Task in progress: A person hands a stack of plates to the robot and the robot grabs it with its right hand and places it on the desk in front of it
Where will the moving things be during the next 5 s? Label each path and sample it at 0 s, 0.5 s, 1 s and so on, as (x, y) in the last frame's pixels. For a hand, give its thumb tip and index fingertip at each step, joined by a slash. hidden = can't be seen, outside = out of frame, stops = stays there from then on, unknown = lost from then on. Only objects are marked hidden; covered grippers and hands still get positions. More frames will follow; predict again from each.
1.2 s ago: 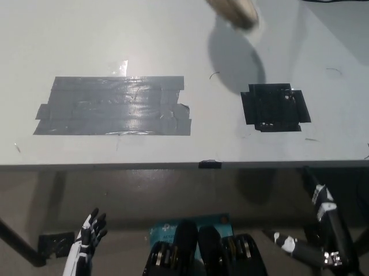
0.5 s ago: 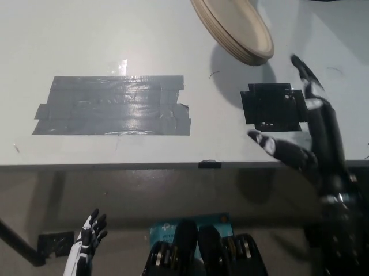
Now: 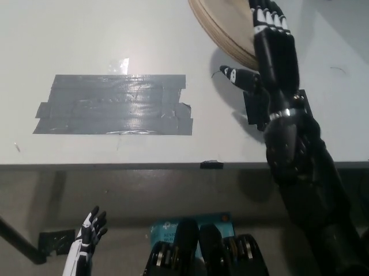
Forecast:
stack of beige paper plates: (234, 18) (233, 15) (225, 18) (245, 5) (289, 1) (302, 41) (290, 93) (277, 89) stops
left robot hand: (87, 227)/(97, 206) (87, 226)/(97, 206) (87, 226)/(98, 206) (88, 225)/(99, 205) (88, 226)/(98, 205) (90, 226)/(100, 206) (94, 228)/(103, 206) (96, 230)/(105, 208) (97, 231)/(106, 210) (98, 228)/(106, 207) (100, 225)/(109, 204)
right robot hand: (220, 68)/(251, 0) (219, 59)/(242, 0) (219, 55)/(227, 5) (232, 28)/(234, 15) (272, 15)/(269, 10) (291, 64)/(296, 53) (281, 121)/(272, 102) (265, 130)/(251, 88) (260, 133)/(257, 74) (285, 140)/(294, 68) (291, 201)/(310, 123)

